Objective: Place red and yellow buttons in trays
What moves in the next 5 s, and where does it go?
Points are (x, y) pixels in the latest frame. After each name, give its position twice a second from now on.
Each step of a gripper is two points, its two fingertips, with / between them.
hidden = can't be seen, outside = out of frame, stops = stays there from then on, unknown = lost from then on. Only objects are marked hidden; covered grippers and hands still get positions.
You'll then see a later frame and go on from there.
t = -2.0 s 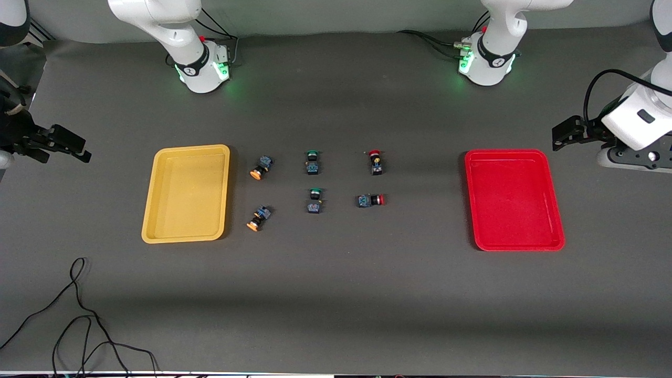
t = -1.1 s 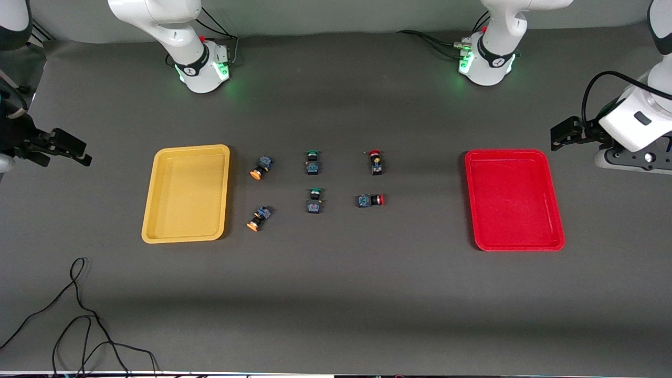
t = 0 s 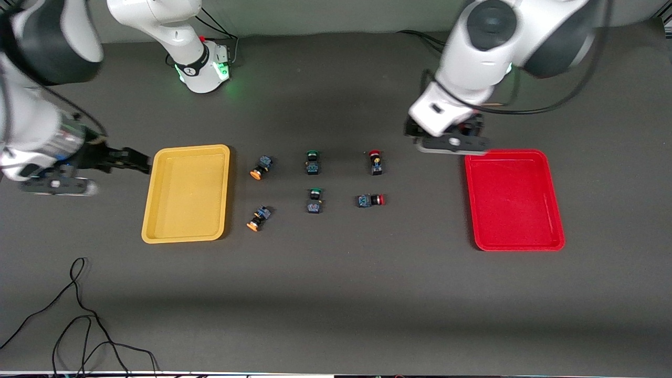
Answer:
yellow push button: (261, 167) (261, 167) (261, 167) (261, 167) (261, 167) (261, 169) (256, 168) (230, 166) (191, 162) (166, 160) (177, 168)
red push button: (376, 162) (376, 162) (376, 162) hidden hidden hidden hidden hidden hidden (498, 204) (498, 204)
robot's left gripper: (416, 141)/(454, 142) (386, 145)/(420, 146) (366, 162)/(396, 161) (367, 175)/(394, 174) (371, 175)/(393, 174) (373, 172)/(383, 171) (379, 183)/(389, 181) (436, 181)/(448, 180) (513, 196)/(525, 196) (496, 213)/(507, 214) (495, 213)/(524, 215)
robot's right gripper: (114, 170)/(150, 171) (188, 164)/(219, 173) (226, 155)/(252, 167) (244, 158)/(267, 171) (251, 162)/(272, 175) (257, 166)/(270, 173) (258, 167)/(268, 173) (220, 161)/(231, 168) (168, 154)/(178, 160) (164, 161)/(174, 166) (174, 169)/(184, 175)

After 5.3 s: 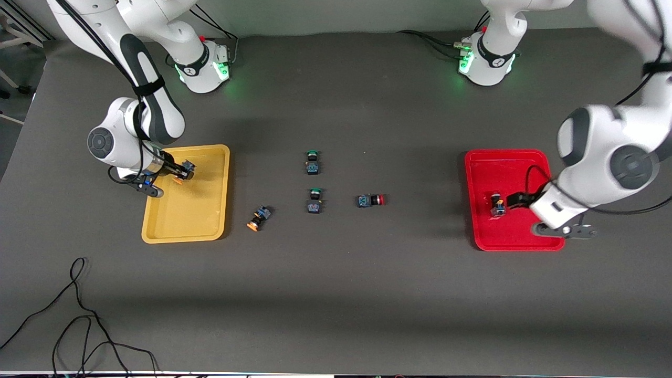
yellow push button: (258, 218) (258, 218) (258, 218) (258, 218) (258, 218) (258, 218) (258, 218) (236, 219) (191, 215) (176, 211) (186, 211)
red push button: (371, 200) (371, 200) (371, 200) (371, 200) (371, 200) (371, 200) (371, 201) (371, 204) (372, 206) (410, 200) (482, 187)
robot's left gripper: (513, 206)/(547, 208) (478, 201)/(515, 203) (398, 201)/(431, 200) (371, 204)/(395, 186) (370, 211)/(377, 184) (375, 216)/(376, 190) (372, 214)/(373, 189) (373, 208)/(373, 198) (372, 213)/(373, 201) (402, 203)/(411, 192) (487, 193)/(500, 186)
robot's right gripper: (181, 170)/(191, 175) (178, 168)/(194, 177) (172, 177)/(194, 187) (183, 195)/(208, 208) (227, 206)/(252, 220) (243, 211)/(266, 224) (252, 213)/(267, 221) (248, 217)/(255, 222) (181, 210)/(190, 216) (168, 208)/(176, 212) (183, 208)/(191, 212)

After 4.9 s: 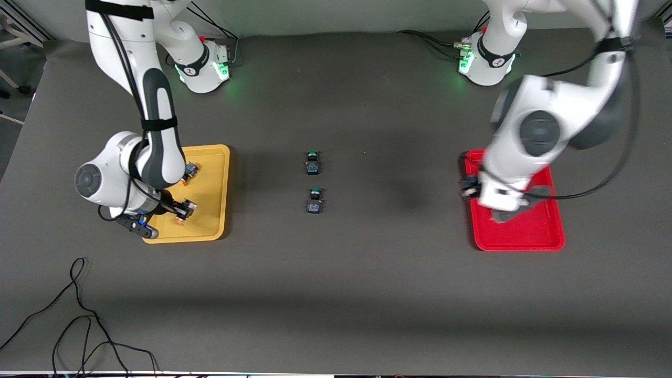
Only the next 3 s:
red push button: (471, 188) (546, 185) (530, 196) (525, 198) stops
robot's left gripper: (472, 195)/(485, 188) (541, 192)/(555, 189) (520, 202)/(532, 201) (530, 202)/(558, 203) (574, 182)/(614, 182) (574, 155)/(620, 159) (567, 154)/(612, 159)
robot's right gripper: (183, 208)/(190, 212) (183, 208)/(197, 215) (172, 215)/(194, 227) (142, 213)/(167, 223) (105, 195)/(135, 201) (85, 176)/(119, 178) (83, 167)/(117, 170)

